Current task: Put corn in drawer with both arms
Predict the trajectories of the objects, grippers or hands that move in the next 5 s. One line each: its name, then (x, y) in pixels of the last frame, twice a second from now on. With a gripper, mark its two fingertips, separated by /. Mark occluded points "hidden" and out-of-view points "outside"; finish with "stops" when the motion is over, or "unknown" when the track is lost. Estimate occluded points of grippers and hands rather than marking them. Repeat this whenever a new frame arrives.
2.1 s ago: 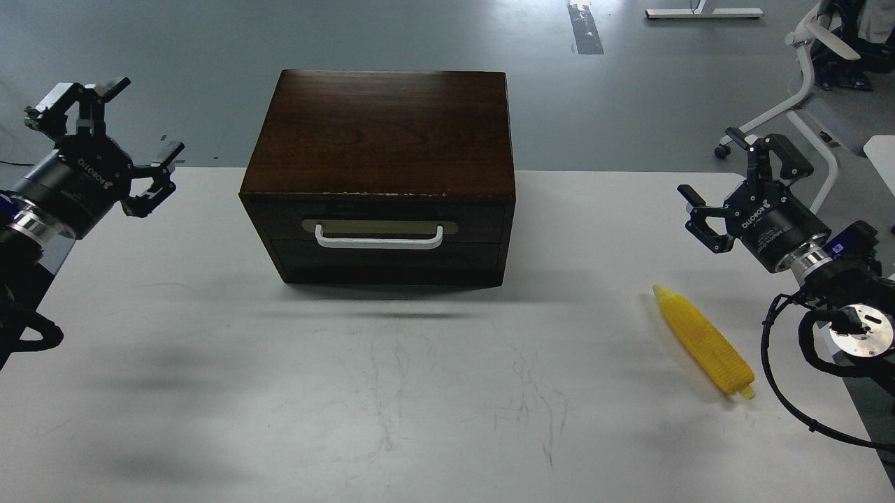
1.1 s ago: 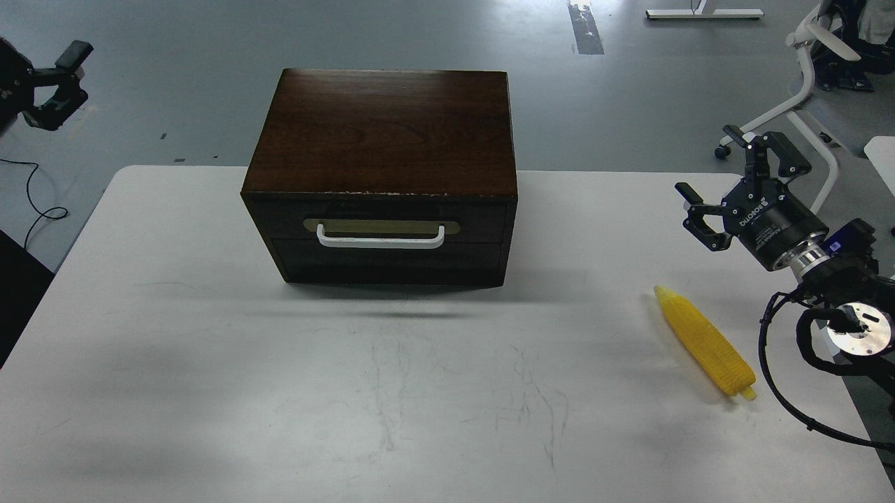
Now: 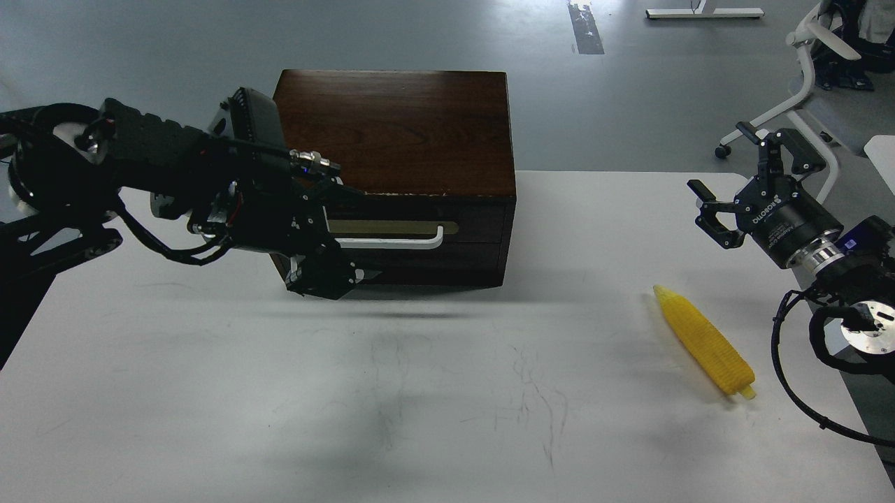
dark wooden drawer with white handle: (378, 226) (378, 226) (378, 226) (378, 226) (378, 226) (378, 229) (375, 241) (372, 254) (368, 264) stops
robot's left gripper: (377, 278)/(361, 211) (384, 283)/(371, 219) (386, 282)/(371, 222) (385, 289)/(369, 231) (383, 289)/(366, 232) (382, 308)/(368, 251) (398, 342)/(390, 279) (376, 377)/(373, 311) (369, 404)/(370, 335) (372, 406)/(373, 336) (378, 385)/(377, 316)

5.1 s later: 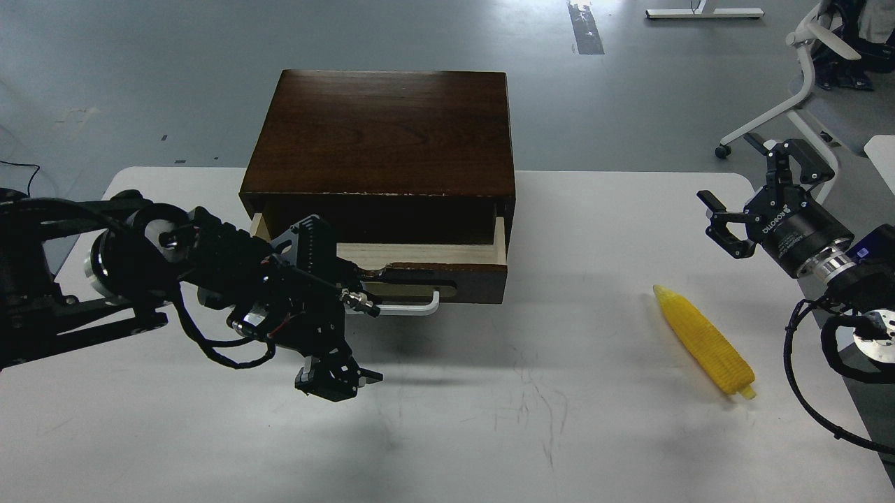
yellow corn cob: (705, 342) (705, 342) (705, 342) (705, 342) (705, 342) (705, 342) (705, 342) (705, 342) (705, 342) (703, 334) (671, 260)
robot's left gripper: (378, 381)/(377, 312) (377, 373)/(375, 305) (382, 369)/(381, 300) (383, 321)/(380, 249) (333, 104)/(310, 115) (131, 32)/(176, 103) (144, 52)/(191, 120) (140, 42)/(191, 111) (130, 29)/(186, 99) (120, 18)/(179, 90) (105, 9)/(167, 83)
robot's right gripper: (748, 136)/(703, 189) (748, 136)/(703, 188) (750, 135)/(705, 188) (750, 135)/(705, 188) (757, 133)/(711, 186) (747, 141)/(721, 198) (743, 282)/(786, 285) (715, 319)/(758, 315) (698, 343)/(740, 335) (694, 353)/(698, 352) (675, 263)/(675, 263)

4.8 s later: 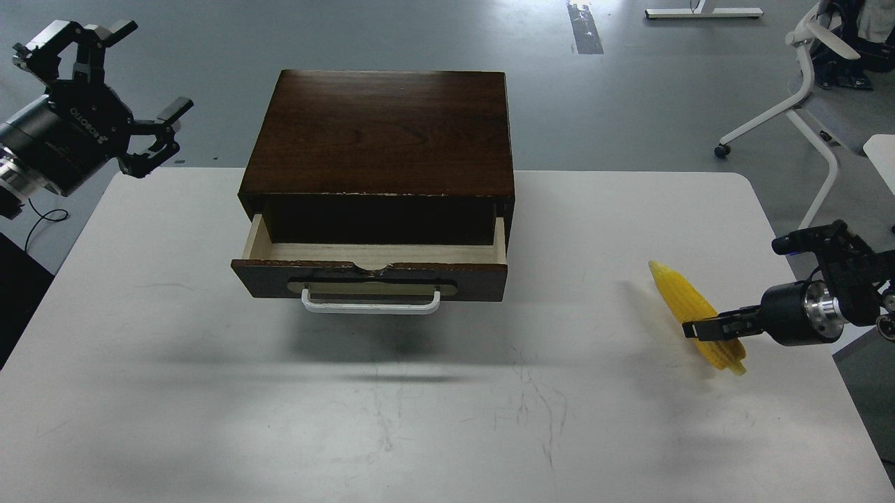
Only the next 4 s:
yellow corn cob: (698, 317) (611, 135) (461, 182) (392, 213) (400, 216) (399, 248) (391, 253) stops
robot's left gripper: (110, 15)/(170, 87) (100, 4)/(164, 78) outside/(130, 73) (56, 2)/(123, 79) (55, 4)/(122, 80) (55, 4)/(122, 80) (59, 5)/(126, 81) (92, 19)/(153, 91) (124, 67)/(176, 130)
robot's right gripper: (689, 311)/(689, 311) (592, 145)/(592, 145) (427, 201)/(427, 201) (415, 223)/(415, 222) (417, 235)/(419, 226) (409, 261)/(423, 214) (386, 95)/(431, 60) outside/(678, 5) (729, 77)/(681, 135)

